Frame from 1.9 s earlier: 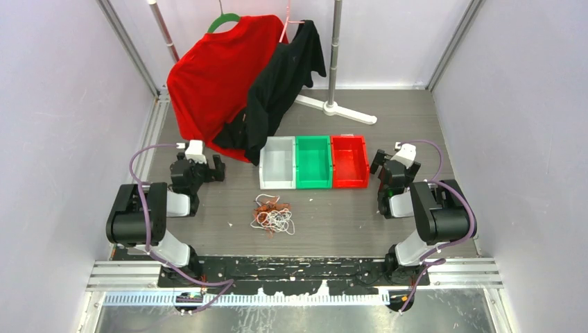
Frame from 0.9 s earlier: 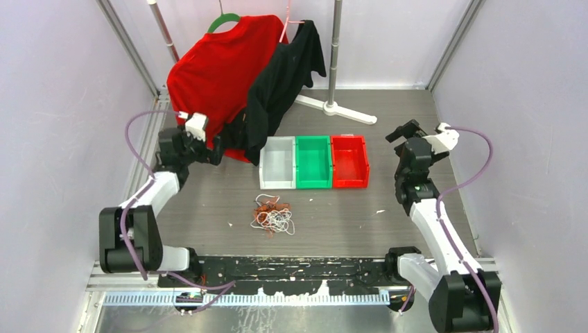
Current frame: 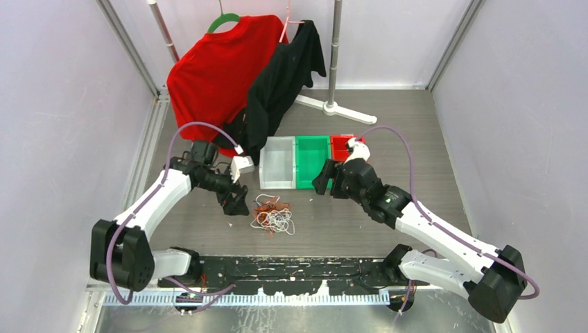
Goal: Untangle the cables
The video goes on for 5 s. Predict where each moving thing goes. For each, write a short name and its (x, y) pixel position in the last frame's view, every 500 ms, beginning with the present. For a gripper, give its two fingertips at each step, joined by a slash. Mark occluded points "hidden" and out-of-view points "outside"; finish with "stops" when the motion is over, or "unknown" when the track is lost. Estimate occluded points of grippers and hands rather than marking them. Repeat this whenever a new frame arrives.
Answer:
thin black cable: (271, 212) (271, 212) (271, 212) (267, 210) (257, 206) (247, 203) (246, 200) (249, 197) (253, 190) (252, 181) (244, 155)
orange cable: (270, 213) (270, 213) (270, 213) (269, 212) (262, 212) (255, 211) (254, 208) (260, 209) (262, 203) (266, 201) (265, 186)
white cable: (275, 217) (275, 217) (275, 217) (273, 216) (263, 215) (253, 214) (254, 213) (254, 213) (259, 212) (264, 211) (266, 203)
robot's left gripper: (242, 194)/(249, 212) (251, 187)/(255, 203) (260, 192)/(261, 199) (254, 194)/(255, 194) (244, 184)/(244, 184) (238, 179)/(238, 179) (240, 173)/(240, 174) (247, 167)/(247, 168) (254, 153)/(254, 153) (250, 127)/(250, 127) (221, 90)/(221, 90)
robot's right gripper: (314, 182)/(335, 184) (307, 201)/(328, 199) (312, 207)/(330, 205) (299, 201)/(316, 200) (268, 192)/(292, 184) (251, 192)/(275, 182) (244, 191)/(269, 182) (249, 188)/(275, 180) (241, 189)/(266, 182) (255, 195)/(279, 190) (266, 203)/(290, 201)

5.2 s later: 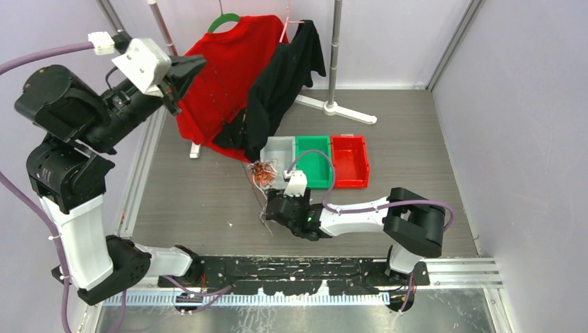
thin black cable: (240, 135) (238, 151) (246, 177) (247, 181) (248, 178) (245, 156) (239, 117) (233, 78) (203, 76) (200, 157) (234, 169)
orange cable: (263, 172) (247, 197) (250, 217) (249, 217) (249, 214) (250, 210) (251, 212) (251, 214) (254, 216) (258, 218) (259, 217)
white cable: (266, 195) (261, 208) (269, 218) (270, 218) (270, 217) (269, 218) (267, 220) (266, 221) (266, 221) (269, 218) (270, 215)
robot's left gripper: (203, 56)/(204, 57) (214, 98)/(215, 98) (233, 129)/(233, 130) (234, 137)/(234, 138) (236, 129)/(236, 130) (227, 112)/(227, 113) (216, 79)/(216, 80) (183, 23)/(183, 24) outside (186, 70)/(187, 71) (228, 109)/(228, 109)
robot's right gripper: (270, 205)/(294, 204) (272, 198)/(298, 195) (260, 194)/(286, 182) (254, 186)/(274, 172) (228, 189)/(241, 182) (239, 194)/(247, 192) (243, 195)/(252, 194) (251, 203)/(264, 201) (253, 210)/(270, 207) (250, 191)/(274, 182) (267, 177)/(290, 160)

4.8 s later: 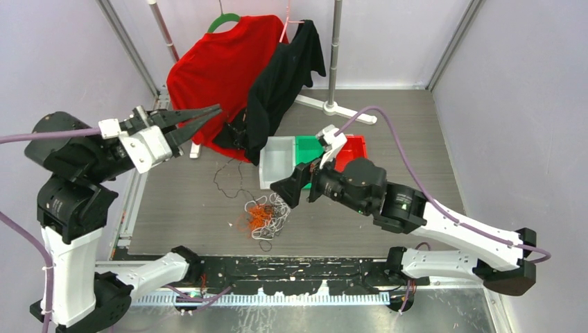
thin black cable: (233, 168) (235, 169) (242, 169) (259, 165) (279, 157) (279, 164) stops
robot's left gripper: (223, 105)/(224, 106) (232, 110)/(232, 111) (231, 107)/(232, 108) (239, 130)/(239, 131) (265, 158)/(265, 158) (270, 152)/(270, 152) (271, 147)/(271, 147) (270, 148)/(271, 153) (247, 140)/(251, 149) (235, 147)/(240, 155) (210, 146)/(215, 152)
robot's right gripper: (271, 184)/(294, 169) (238, 170)/(261, 149) (225, 153)/(243, 140) (267, 114)/(267, 114) (283, 113)/(283, 113) (276, 126)/(276, 127) (276, 118)/(276, 119) (292, 134)/(293, 134) (284, 150)/(284, 149) (272, 153)/(290, 148) (260, 147)/(279, 140)

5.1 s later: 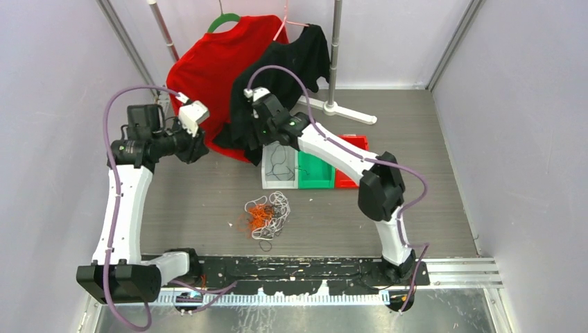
robot's right gripper: (250, 143)/(269, 134) (249, 154)/(262, 139) (249, 148)/(249, 148) (245, 137)/(252, 129) (279, 127)/(297, 120) (265, 151)/(281, 143) (266, 147)/(279, 140) (269, 146)/(283, 141) (273, 153)/(288, 148) (280, 153)/(281, 153) (283, 137)/(283, 137)

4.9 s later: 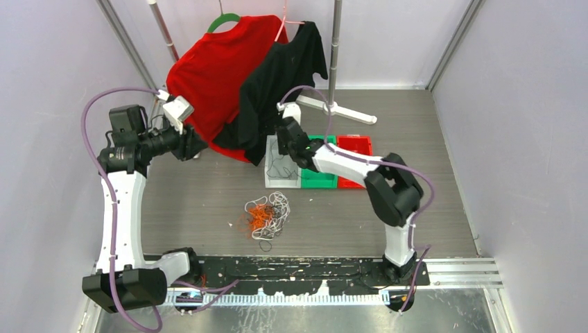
thin black cable: (282, 166) (283, 167) (288, 175) (294, 183) (297, 191) (298, 192) (294, 183) (292, 171) (289, 164) (286, 156) (283, 151)
robot's left gripper: (201, 137)/(208, 143) (231, 142)/(236, 153) (276, 140)/(280, 167) (288, 128)/(293, 156) (291, 146)/(291, 150) (290, 147)/(290, 148) (286, 151)/(286, 151) (283, 140)/(284, 141) (287, 137)/(290, 139) (284, 134)/(284, 134) (262, 121)/(262, 122)
robot's right gripper: (283, 142)/(283, 142) (287, 135)/(287, 135) (287, 148)/(287, 148) (290, 149)/(290, 149) (294, 153)/(294, 152) (295, 155)/(313, 145) (288, 169)/(300, 152) (286, 162)/(294, 154) (274, 164)/(277, 162) (269, 159)/(280, 153) (276, 160)/(299, 156)

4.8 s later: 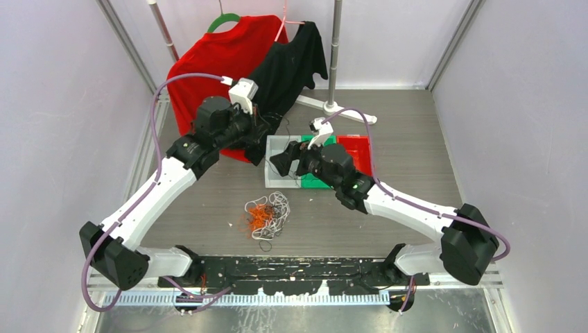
thin black cable: (284, 151) (281, 151) (278, 158) (275, 160) (277, 159) (278, 155) stops
robot's left gripper: (268, 124)/(268, 124) (261, 123)/(262, 123) (259, 134)/(260, 134) (248, 131)/(249, 131) (272, 139)/(272, 140) (262, 124)/(262, 124) (258, 117)/(259, 117) (254, 113)/(254, 113) (275, 129)/(276, 129) (278, 134)/(279, 134) (266, 131)/(266, 131)
robot's right gripper: (271, 158)/(292, 152) (281, 163)/(304, 159) (291, 137)/(306, 136) (306, 135)/(321, 137) (306, 140)/(321, 142) (304, 147)/(320, 150) (306, 147)/(321, 151) (306, 149)/(321, 154) (308, 149)/(323, 153) (303, 152)/(313, 155) (267, 159)/(275, 160)

